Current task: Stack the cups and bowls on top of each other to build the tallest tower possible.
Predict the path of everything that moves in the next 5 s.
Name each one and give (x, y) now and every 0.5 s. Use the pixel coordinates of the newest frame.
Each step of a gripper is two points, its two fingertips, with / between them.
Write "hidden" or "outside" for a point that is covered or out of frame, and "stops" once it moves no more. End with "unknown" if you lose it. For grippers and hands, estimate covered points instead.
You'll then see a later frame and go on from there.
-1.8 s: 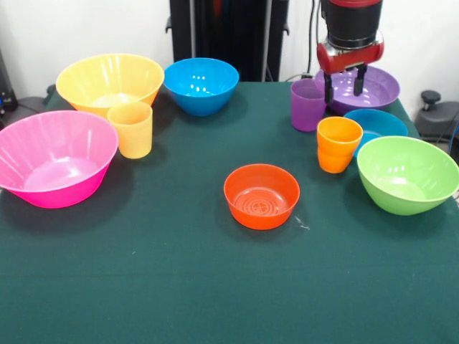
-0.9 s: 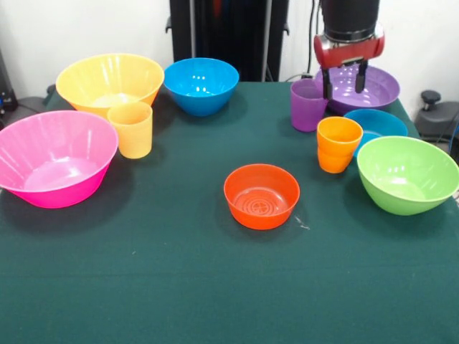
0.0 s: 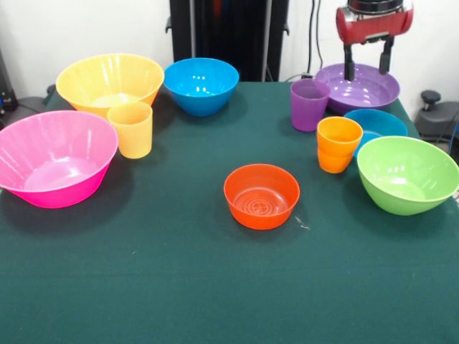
gripper: (382, 75)/(357, 80) (384, 86)/(359, 91) (377, 102)/(352, 107) (364, 110)/(339, 115) (354, 114)/(329, 119) (361, 111)/(336, 116) (363, 112)/(338, 117) (365, 114)/(341, 119) (369, 119)/(347, 125) (372, 125)/(350, 131) (368, 128)/(347, 134)

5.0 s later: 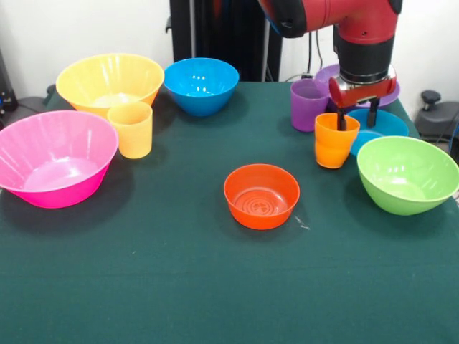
orange cup: (336, 139) (333, 133) (330, 133) (330, 134) (330, 128) (327, 102) (318, 94) (301, 101) (288, 111) (290, 119) (275, 126)
gripper: (369, 128)/(348, 134) (363, 130)/(342, 135) (352, 132)/(349, 133) (351, 132)/(350, 133) (346, 125)/(346, 125) (343, 99)/(343, 99) (337, 90)/(337, 90) (319, 97)/(319, 97) (305, 108)/(305, 108) (307, 116)/(307, 116) (296, 122)/(296, 122)

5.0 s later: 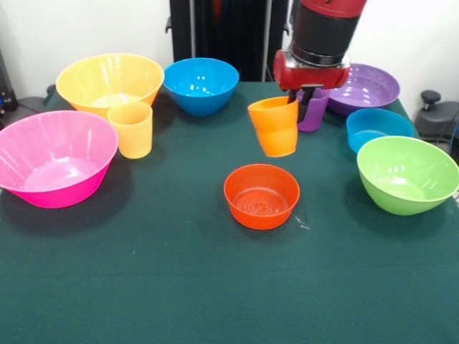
orange cup: (275, 126) (254, 130) (261, 135) (272, 144) (274, 147) (273, 147) (264, 149) (252, 156) (278, 163) (265, 144) (251, 126)
red-orange bowl: (261, 196) (261, 196) (261, 196) (262, 194) (262, 190) (262, 191) (263, 194) (264, 195) (265, 194) (275, 185) (272, 174)
gripper: (294, 122)/(294, 122) (273, 126)/(273, 126) (280, 132)/(280, 132) (290, 140)/(290, 140) (293, 142)/(293, 142) (292, 142)/(292, 142) (283, 144)/(283, 144) (268, 149)/(268, 149) (293, 160)/(293, 160) (283, 142)/(283, 142) (262, 119)/(262, 119)

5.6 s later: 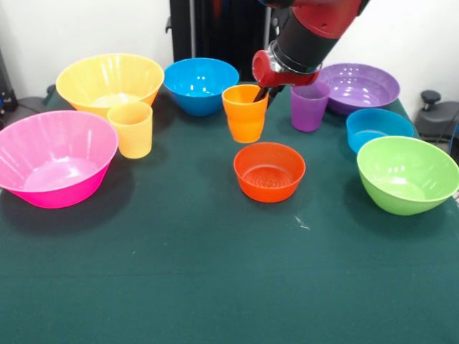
orange cup: (245, 113) (255, 111) (267, 110) (272, 109) (272, 109) (273, 113) (276, 123) (285, 137) (285, 146) stops
gripper: (260, 110)/(260, 110) (268, 108)/(268, 108) (283, 107)/(283, 107) (289, 106)/(289, 106) (289, 106)/(289, 106) (289, 111)/(289, 111) (292, 120)/(292, 120) (304, 136)/(304, 136) (303, 144)/(303, 144) stops

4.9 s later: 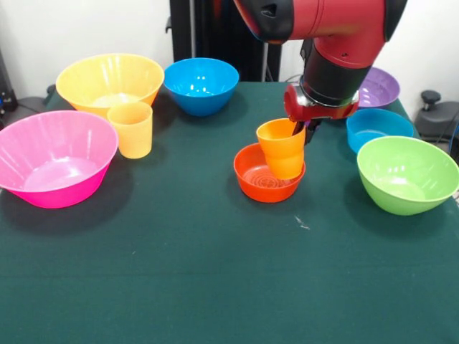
orange cup: (283, 148) (280, 148) (274, 148) (269, 144) (268, 139) (272, 145) (279, 166) stops
gripper: (300, 145)/(300, 145) (298, 145)/(298, 145) (292, 145)/(292, 145) (286, 141)/(286, 141) (285, 135)/(285, 135) (287, 133)/(286, 133) (297, 132)/(275, 134) (297, 132)/(275, 134) (293, 130)/(270, 131) (248, 108)/(224, 107) (234, 113)/(210, 113)

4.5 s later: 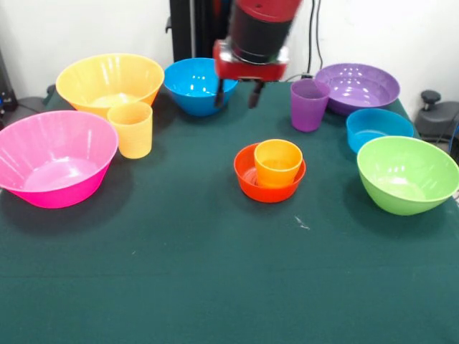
gripper: (248, 108)/(224, 107) (234, 113)/(210, 113) (245, 118)/(223, 120) (248, 104)/(226, 106) (250, 83)/(227, 85) (224, 62)/(200, 62) (204, 59)/(180, 58) (205, 71)/(183, 72) (218, 83)/(197, 86) (228, 91)/(207, 95) (239, 96)/(219, 100)

